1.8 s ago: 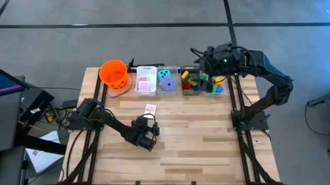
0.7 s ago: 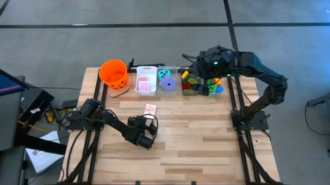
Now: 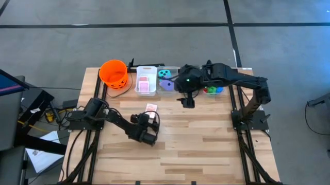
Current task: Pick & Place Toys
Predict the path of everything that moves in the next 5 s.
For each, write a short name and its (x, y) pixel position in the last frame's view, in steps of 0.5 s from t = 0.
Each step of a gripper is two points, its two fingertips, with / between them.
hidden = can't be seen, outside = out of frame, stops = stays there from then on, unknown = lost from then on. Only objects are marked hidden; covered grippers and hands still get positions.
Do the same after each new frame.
pink card box: (151, 111) (152, 110) (150, 99) (147, 82) (151, 83) (151, 85) stops
robot's left gripper: (144, 113)/(154, 116) (146, 110)/(154, 112) (150, 103)/(158, 106) (140, 79)/(150, 81) (148, 87)/(158, 89) (150, 77)/(158, 83) (130, 82)/(135, 89) (135, 94)/(139, 101) (136, 105)/(136, 111) (138, 108)/(139, 114) (137, 109)/(139, 114)
robot's right gripper: (177, 99)/(177, 84) (177, 100)/(177, 85) (179, 97)/(179, 81) (182, 95)/(182, 78) (186, 95)/(185, 78) (210, 99)/(206, 81) (226, 105)/(223, 91) (216, 114)/(211, 104) (213, 118)/(208, 107) (210, 116)/(207, 105) (209, 116)/(207, 105)

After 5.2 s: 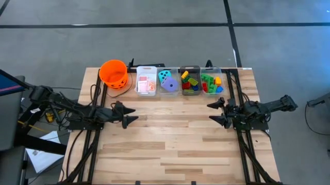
robot's left gripper: (136, 111)/(139, 117) (135, 111)/(138, 117) (134, 107)/(135, 112) (128, 99)/(125, 103) (130, 101)/(129, 106) (129, 102)/(129, 107) (129, 102)/(128, 106) (130, 103)/(130, 108) (131, 104)/(132, 109) stops

